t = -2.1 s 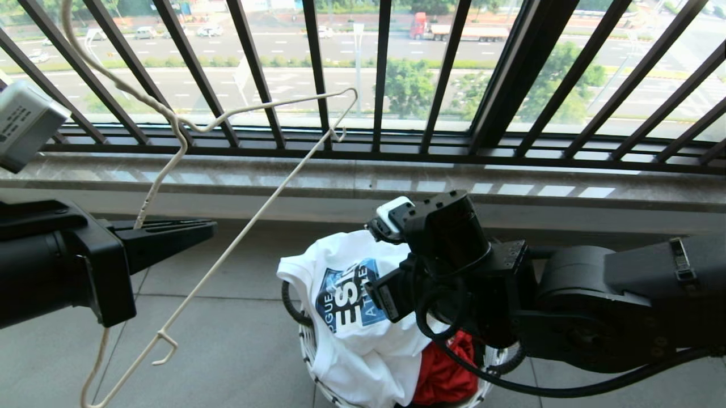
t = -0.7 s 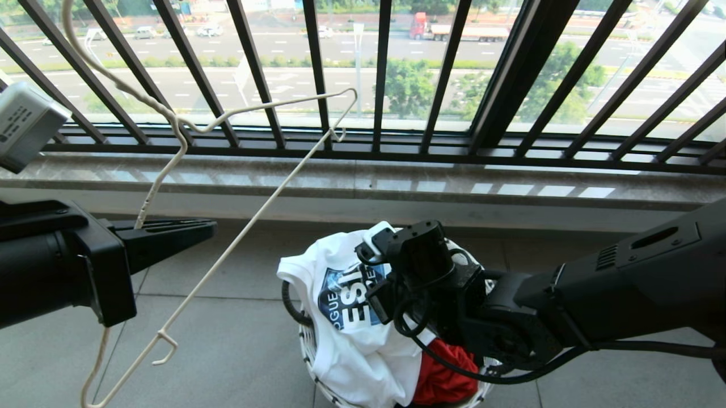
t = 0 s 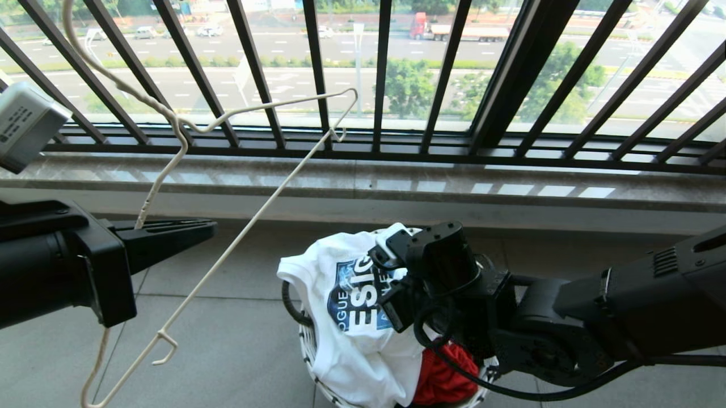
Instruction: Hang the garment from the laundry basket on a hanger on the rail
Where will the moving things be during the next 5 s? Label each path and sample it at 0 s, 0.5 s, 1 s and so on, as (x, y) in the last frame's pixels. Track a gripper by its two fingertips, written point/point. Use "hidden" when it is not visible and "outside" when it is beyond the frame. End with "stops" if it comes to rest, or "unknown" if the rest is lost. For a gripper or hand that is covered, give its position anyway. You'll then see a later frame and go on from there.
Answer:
beige wire hanger: (195, 204) (195, 204) (194, 203) (193, 202) (189, 200) (185, 198) (180, 194) (174, 186) (172, 183) (156, 174) (147, 168)
white printed T-shirt: (368, 317) (373, 319) (386, 320) (400, 320) stops
robot's left gripper: (208, 224)/(212, 226) (209, 225)/(213, 227) (208, 224)/(212, 226) (206, 222)/(210, 224) (205, 221)/(209, 223) (202, 219)/(206, 221) (196, 214)/(200, 216) (192, 203)/(196, 205) (190, 201)/(194, 203) (172, 189)/(176, 191) (163, 184)/(167, 185)
robot's right gripper: (391, 282)/(392, 282) (425, 303)/(426, 302) (468, 319)/(470, 318) (490, 335)/(491, 334) (490, 353)/(501, 337) (474, 339)/(505, 301) (444, 312)/(471, 279) (418, 292)/(419, 291) (376, 291)/(377, 290) (346, 286)/(347, 285) (318, 305)/(342, 276)

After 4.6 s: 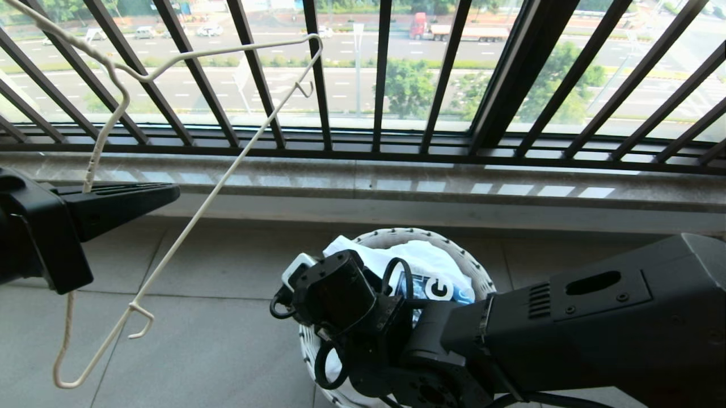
beige wire hanger: (152, 171) (146, 167) (138, 162) stops
robot's left gripper: (168, 187)/(173, 188) (162, 183)/(166, 185) (151, 178)/(156, 180) (150, 178)/(155, 180) stops
robot's right gripper: (340, 293)/(346, 285) (315, 306)/(340, 274) (318, 301)/(347, 261) (329, 285)/(359, 243) (340, 285)/(367, 240) (339, 280)/(366, 237) (357, 286)/(382, 240) (385, 286)/(410, 238) (363, 269)/(393, 225) (347, 269)/(377, 227) (344, 262)/(375, 221)

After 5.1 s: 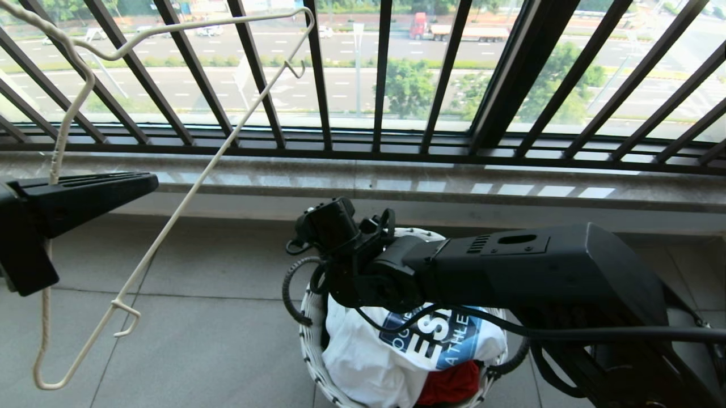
robot's right gripper: (345, 259)/(375, 218) (354, 247)/(386, 208) (351, 253)/(381, 214) (351, 252)/(382, 214) (357, 247)/(389, 208) (364, 243)/(397, 206) (362, 246)/(393, 209) (360, 249)/(391, 212) (365, 244)/(384, 222) (370, 228)/(370, 227) (380, 215)/(381, 214)

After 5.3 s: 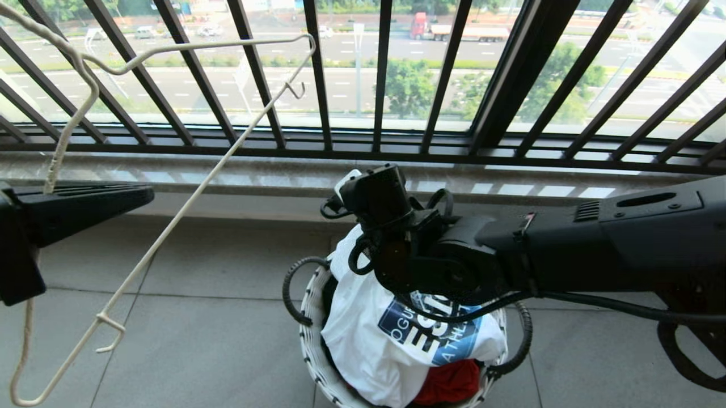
beige wire hanger: (132, 173) (140, 191) (159, 204) (176, 198) (180, 197) (180, 196) (180, 195) (182, 196) (183, 198) (184, 198) (192, 228)
robot's left gripper: (142, 189)/(146, 190) (151, 202)/(156, 204) (174, 213)/(179, 215) (190, 209)/(194, 210) (192, 210)/(196, 211) (193, 208)/(197, 210) (192, 208)/(196, 209) (193, 210)/(197, 211) (193, 210)/(197, 212) (194, 211)/(198, 212) (194, 219)/(198, 220)
robot's right gripper: (390, 218)/(391, 217) (408, 205)/(409, 204) (422, 220)/(423, 219) (420, 222)/(421, 222) (420, 226)/(421, 226) (417, 222)/(418, 221) (415, 223)/(417, 223) (416, 224)/(417, 224) (418, 226)/(419, 226) stops

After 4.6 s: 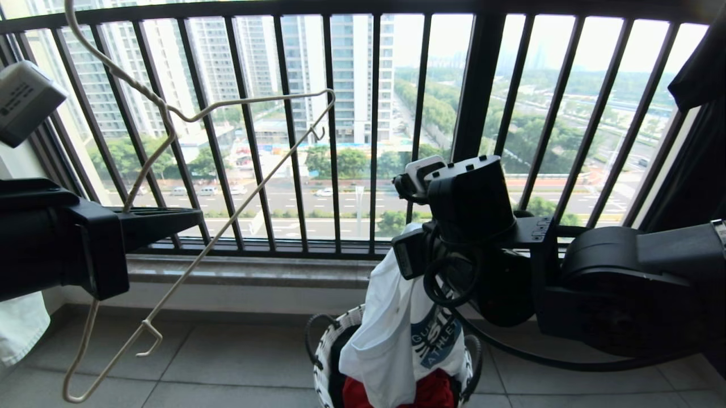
beige wire hanger: (184, 198) (194, 236) (204, 273) (240, 328) (261, 342) (266, 332) (268, 317) (266, 295) (244, 278) (234, 273) (236, 279)
robot's left gripper: (194, 211)/(198, 212) (196, 225)/(201, 227) (198, 280)/(201, 283) (211, 341)/(214, 346) (233, 348)/(236, 353) (240, 338)/(243, 343) (247, 329)/(250, 333) (250, 299)/(254, 303) (220, 282)/(224, 286) (208, 272)/(213, 275) (227, 289)/(231, 293)
robot's right gripper: (417, 229)/(418, 229) (416, 231)/(417, 230) (428, 212)/(429, 211) (434, 203)/(435, 203) (433, 201)/(434, 201) (426, 204)/(427, 203) (420, 206)/(421, 206) (417, 206)/(418, 206) (426, 203)/(427, 202) (430, 201)/(431, 200) (433, 199)/(434, 199)

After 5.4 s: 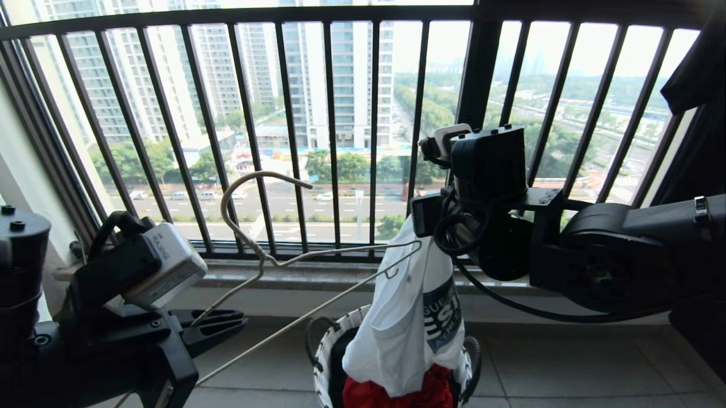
beige wire hanger: (260, 306) (269, 320) (272, 321) (279, 310) (273, 287) (269, 271) (279, 268) (293, 271) (303, 270) (314, 270) (321, 272)
white printed T-shirt: (407, 303) (405, 305) (403, 306) (400, 307) (398, 298) (402, 289) (401, 291) (400, 294) (400, 291) (400, 288) (405, 278)
robot's left gripper: (240, 313)/(244, 317) (250, 320)/(254, 324) (251, 318)/(255, 322) (263, 309)/(267, 313) (258, 287)/(262, 291) (248, 265)/(252, 268) (248, 260)/(252, 263) (274, 279)/(278, 282) (284, 275)/(288, 278) (290, 264)/(294, 265) (295, 264)/(299, 266)
robot's right gripper: (435, 196)/(436, 195) (430, 199)/(431, 199) (420, 207)/(421, 207) (406, 208)/(407, 208) (407, 198)/(408, 197) (427, 180)/(428, 180) (420, 187)/(421, 187) (403, 202)/(404, 202) (397, 207)/(398, 207) (379, 215)/(380, 215) (392, 193)/(393, 192)

